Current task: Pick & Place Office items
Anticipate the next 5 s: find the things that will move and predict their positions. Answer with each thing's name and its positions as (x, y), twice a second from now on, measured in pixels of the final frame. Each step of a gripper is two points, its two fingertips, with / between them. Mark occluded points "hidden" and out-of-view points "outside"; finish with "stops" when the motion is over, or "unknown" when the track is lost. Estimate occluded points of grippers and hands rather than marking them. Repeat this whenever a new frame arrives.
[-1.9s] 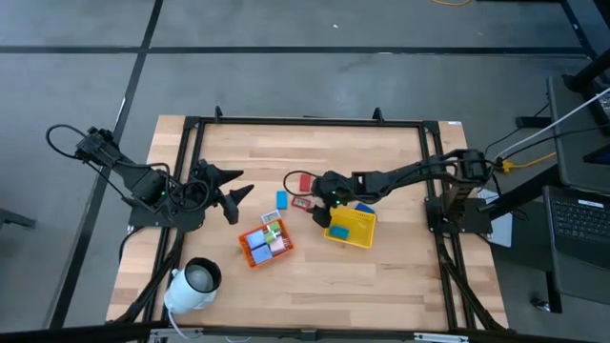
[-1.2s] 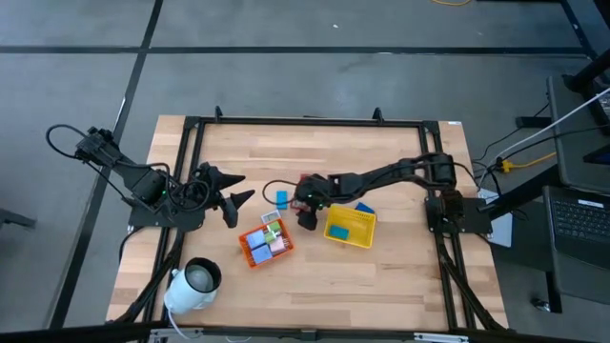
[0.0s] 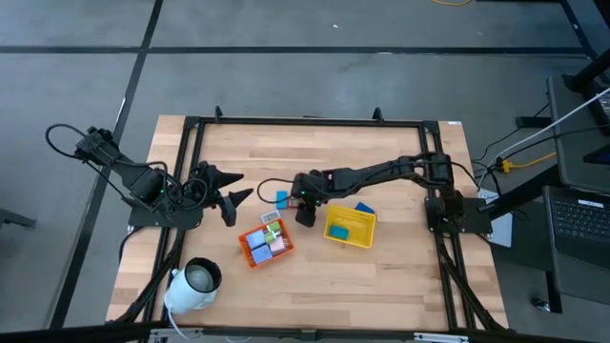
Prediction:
red eraser with label: (297, 202) (306, 202) (340, 212) hidden (352, 225) stops
robot's left gripper: (245, 176)/(253, 189) (243, 176)/(252, 189) (242, 173)/(251, 187) (242, 178)/(250, 192) (241, 177)/(250, 191) (242, 175)/(250, 188) (239, 171)/(247, 185) stops
robot's right gripper: (299, 207)/(302, 197) (308, 207)/(312, 198) (343, 215)/(347, 205) (342, 223)/(348, 210) (310, 180)/(327, 175) (302, 182)/(319, 184) (294, 179)/(312, 177) (300, 184)/(317, 182) (303, 182)/(317, 181) (309, 181)/(317, 179) (335, 209)/(344, 202)

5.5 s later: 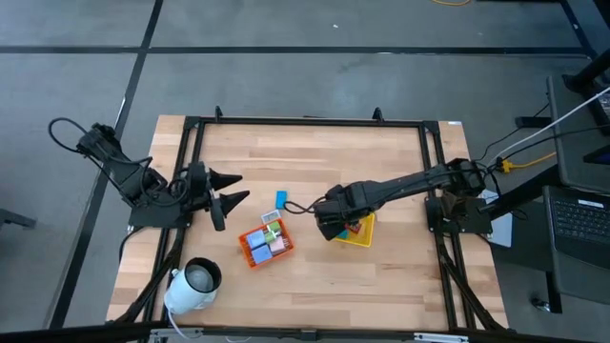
light blue eraser: (281, 200) (281, 200) (281, 200) (281, 200) (281, 200) (279, 200) (279, 200) hidden hidden (321, 180) (321, 180)
robot's left gripper: (243, 177)/(249, 191) (243, 179)/(250, 192) (243, 181)/(249, 194) (236, 180)/(241, 194) (226, 166)/(230, 180) (228, 168)/(232, 180) (231, 172)/(234, 185) (235, 177)/(238, 191) (239, 182)/(242, 197) (239, 181)/(242, 197) (238, 177)/(241, 194)
robot's right gripper: (338, 223)/(349, 216) (323, 208)/(334, 198) (297, 202)/(297, 187) (292, 189)/(283, 177) (296, 200)/(285, 192) (271, 197)/(264, 188) (279, 200)/(273, 191) (298, 190)/(293, 181) (321, 178)/(319, 172) (307, 170)/(316, 161) (311, 165)/(327, 167)

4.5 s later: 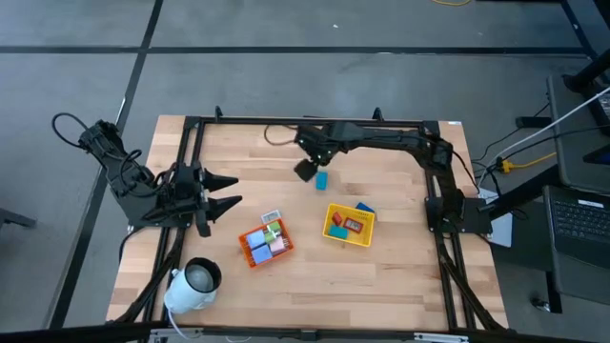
light blue eraser: (321, 180) (321, 180) (321, 180) (323, 180) (334, 181) (346, 197) (355, 222) (353, 221) stops
robot's left gripper: (239, 181)/(242, 197) (238, 177)/(241, 194) (239, 179)/(241, 197) (239, 179)/(241, 197) (239, 179)/(241, 196) (243, 184)/(244, 201) (244, 185)/(245, 203) (247, 189)/(248, 207) (253, 190)/(252, 207) stops
robot's right gripper: (307, 170)/(316, 161) (311, 165)/(327, 167) (316, 179)/(331, 181) (316, 183)/(331, 185) (324, 184)/(332, 184) (353, 190)/(361, 185) (351, 224)/(360, 220) (357, 216)/(371, 208) (367, 202)/(383, 198) (362, 208)/(377, 206) (365, 210)/(380, 209)

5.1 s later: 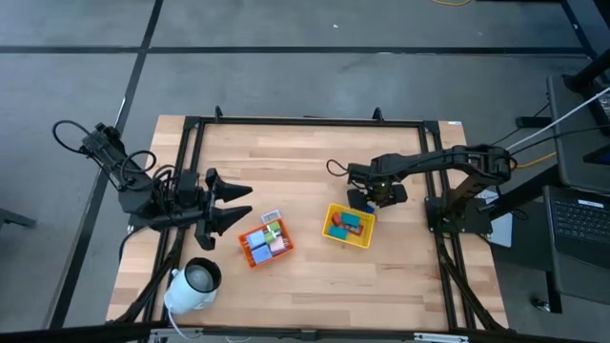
dark blue eraser: (365, 208) (356, 185) (356, 186) (355, 186) (355, 187) (355, 187) (356, 188) (353, 180) (358, 205) (360, 218) (362, 219)
robot's right gripper: (365, 208)/(380, 207) (355, 180)/(369, 178) (355, 179)/(368, 171) (351, 187)/(363, 179) (348, 187)/(360, 178) (349, 191)/(360, 181) (348, 190)/(359, 181) (347, 182)/(349, 180) (349, 203)/(351, 200) (344, 218)/(355, 209) (316, 195)/(327, 185)

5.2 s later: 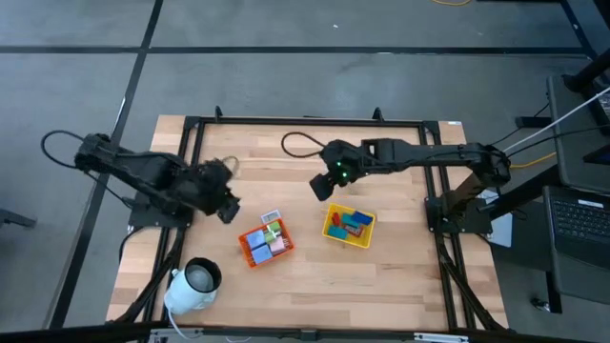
white eraser with label: (271, 216) (271, 216) (271, 216) (271, 216) (276, 216) (287, 208) (290, 206) (291, 206) hidden hidden hidden
orange basket of sharpeners: (266, 243) (266, 243) (266, 243) (266, 243) (275, 246) (280, 248) stops
robot's left gripper: (235, 188)/(244, 197) (236, 191)/(244, 203) (249, 195)/(252, 209) (263, 206)/(259, 220) (268, 212)/(264, 226) (283, 180)/(282, 194) (286, 196)/(279, 208) (292, 200)/(284, 211) (303, 200)/(294, 211) (300, 192)/(297, 200) (323, 207)/(320, 214)
robot's right gripper: (312, 189)/(323, 180) (314, 183)/(326, 177) (305, 177)/(316, 174) (306, 177)/(317, 172) (306, 178)/(317, 174) (306, 176)/(317, 173) (306, 178)/(317, 175) (306, 183)/(317, 178) (308, 196)/(318, 189) (310, 200)/(320, 194) (318, 191)/(327, 184)

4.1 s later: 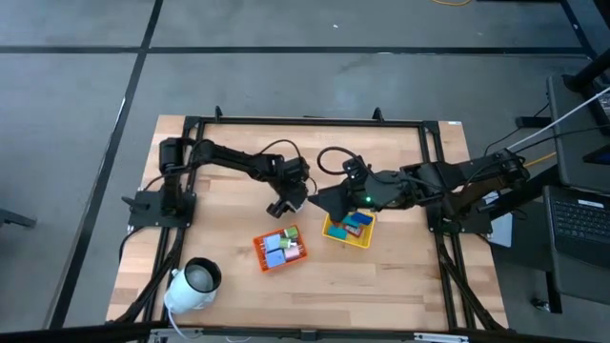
robot's left gripper: (302, 200)/(294, 211) (302, 190)/(300, 197) (328, 212)/(325, 220) (347, 222)/(344, 230) (352, 211)/(348, 225) (315, 175)/(314, 188) (287, 171)/(288, 185) (259, 159)/(261, 172) (244, 171)/(246, 185) stops
robot's right gripper: (308, 198)/(318, 192) (311, 199)/(321, 192) (319, 190)/(328, 183) (318, 190)/(326, 182) (320, 194)/(328, 185) (337, 196)/(348, 183) (366, 187)/(377, 175) (371, 183)/(381, 171) (382, 181)/(393, 167) (396, 180)/(407, 164) (408, 181)/(417, 165)

